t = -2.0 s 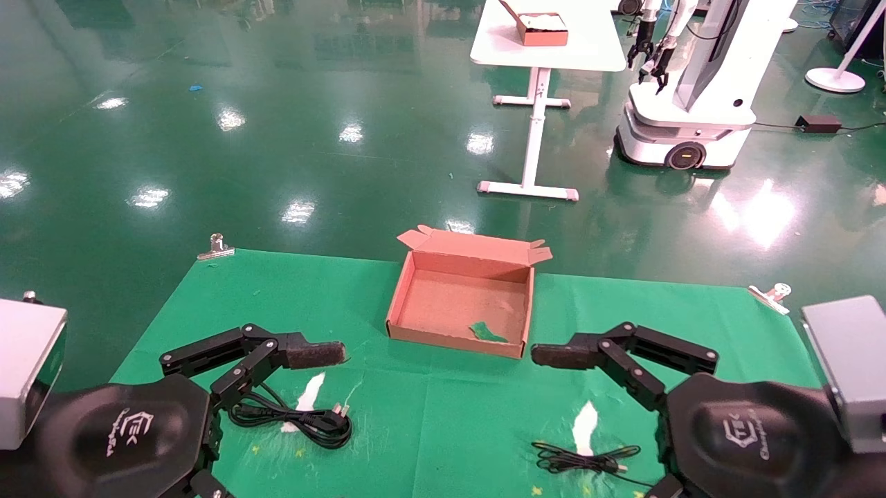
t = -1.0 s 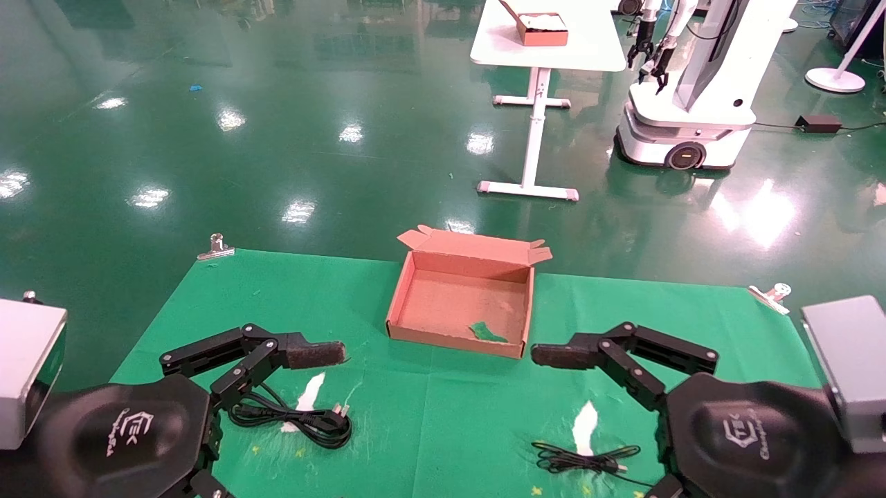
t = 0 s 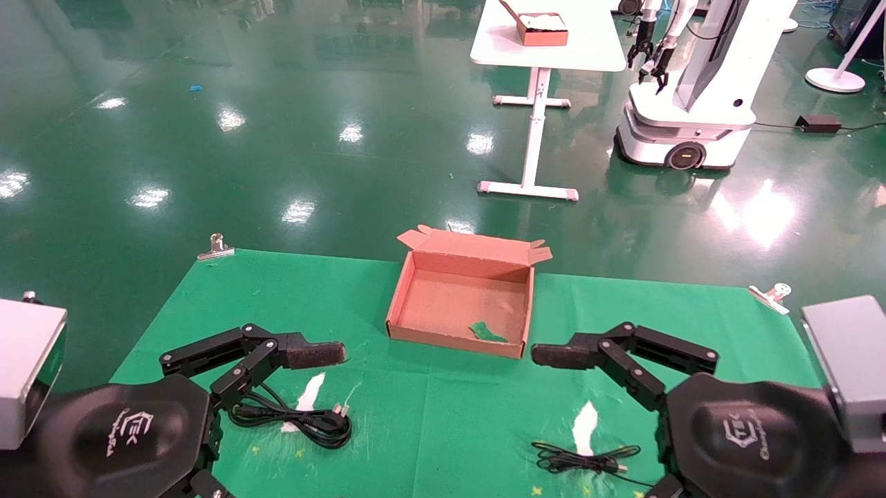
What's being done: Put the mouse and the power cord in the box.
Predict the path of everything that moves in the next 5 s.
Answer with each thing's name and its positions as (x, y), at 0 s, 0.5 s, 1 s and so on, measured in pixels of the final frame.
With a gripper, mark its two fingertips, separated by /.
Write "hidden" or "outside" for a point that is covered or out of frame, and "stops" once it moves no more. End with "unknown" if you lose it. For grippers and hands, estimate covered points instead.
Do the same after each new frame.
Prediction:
robot's left gripper: (334, 495)/(333, 372) outside/(333, 375) (322, 494)/(326, 382) outside/(261, 437) outside/(283, 435) (280, 455)/(305, 397) (277, 447)/(302, 394) (267, 442)/(291, 391) (266, 446)/(290, 394) (271, 441)/(290, 399) (278, 431)/(289, 409)
robot's right gripper: (540, 475)/(548, 356) (541, 475)/(548, 356) outside/(568, 401) outside/(596, 446) outside/(606, 446) (606, 472)/(598, 410) (605, 470)/(596, 411) (606, 467)/(597, 409) (603, 462)/(595, 407) (599, 456)/(593, 413) (594, 444)/(591, 426)

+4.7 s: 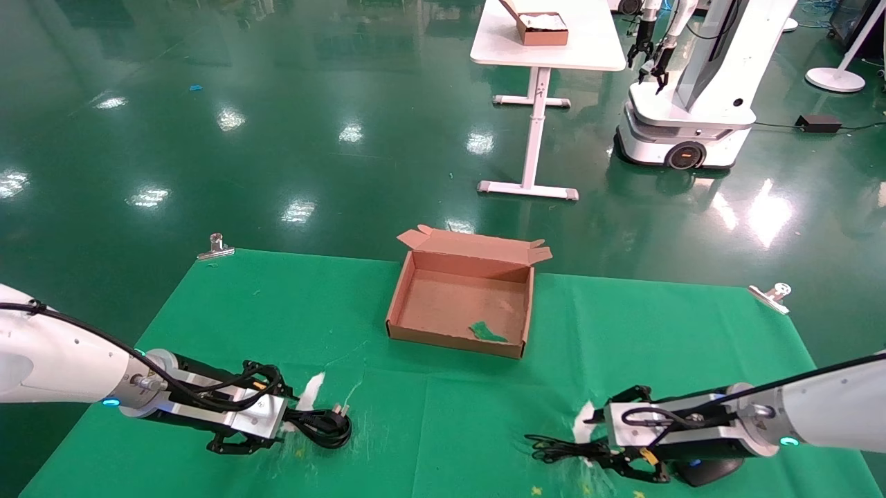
black coiled power cord: (292, 416) (295, 393) (298, 370) (306, 313) (336, 123) (310, 137) (313, 181) (418, 228) (457, 245) (455, 274) (454, 299)
black wired mouse: (700, 458) (698, 446) (696, 433) (660, 398) (494, 274) (475, 321) (465, 311) (472, 314) stops
robot's left gripper: (274, 437)/(290, 403) (281, 427)/(287, 413) (286, 414)/(289, 408) (299, 322)/(301, 315) (318, 149)/(317, 142) (302, 147)/(300, 140) (314, 189)/(313, 183) (400, 232)/(400, 226) (441, 250)/(441, 244) (443, 248)/(443, 240) (447, 268)/(443, 245)
robot's right gripper: (596, 451)/(592, 418) (593, 440)/(592, 429) (598, 428)/(597, 422) (618, 331)/(618, 325) (533, 234)/(533, 228) (481, 289)/(481, 284) (489, 284)/(491, 277) (613, 206)/(619, 186) (720, 216)/(734, 168) (725, 238)/(740, 176) (691, 240)/(710, 178)

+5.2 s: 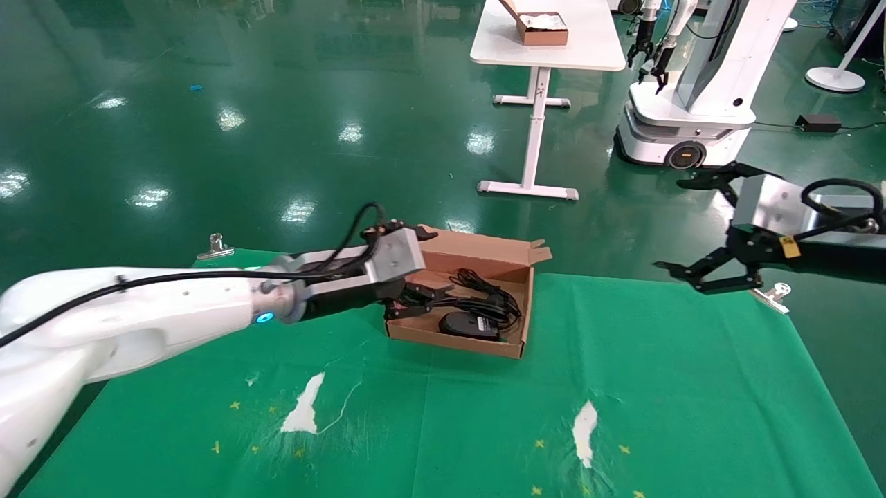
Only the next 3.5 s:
robot's left gripper: (448, 281)/(440, 249) (438, 306)/(416, 254) (406, 346)/(382, 276) (350, 455)/(343, 346) outside/(329, 385) outside/(331, 375) stops
robot's right gripper: (664, 245)/(685, 184) (609, 268)/(634, 204) (569, 318)/(592, 245) (543, 432)/(555, 327) (540, 497)/(545, 370) (540, 481)/(547, 359) stops

